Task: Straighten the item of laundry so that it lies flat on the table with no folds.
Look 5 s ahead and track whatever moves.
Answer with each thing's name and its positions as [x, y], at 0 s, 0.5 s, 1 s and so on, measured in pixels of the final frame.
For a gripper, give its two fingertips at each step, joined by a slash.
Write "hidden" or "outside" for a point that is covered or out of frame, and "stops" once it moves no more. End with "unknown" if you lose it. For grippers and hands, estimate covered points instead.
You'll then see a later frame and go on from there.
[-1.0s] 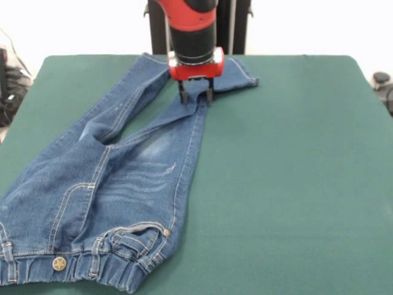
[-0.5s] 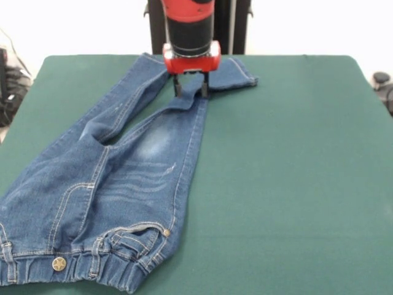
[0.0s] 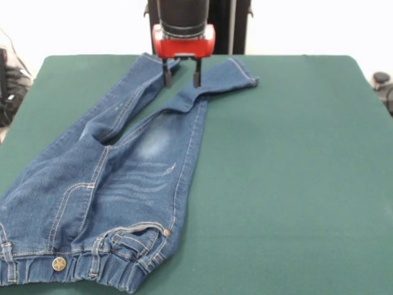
red robot gripper: [168, 87]/[196, 87] [171, 84]/[201, 84] [187, 99]/[217, 98] [194, 105]/[224, 103] [199, 110]/[228, 107] [199, 110]/[226, 107] [203, 101]/[229, 96] [206, 88]/[231, 82] [202, 78]/[227, 72] [195, 70]/[220, 65] [184, 56]/[209, 52]

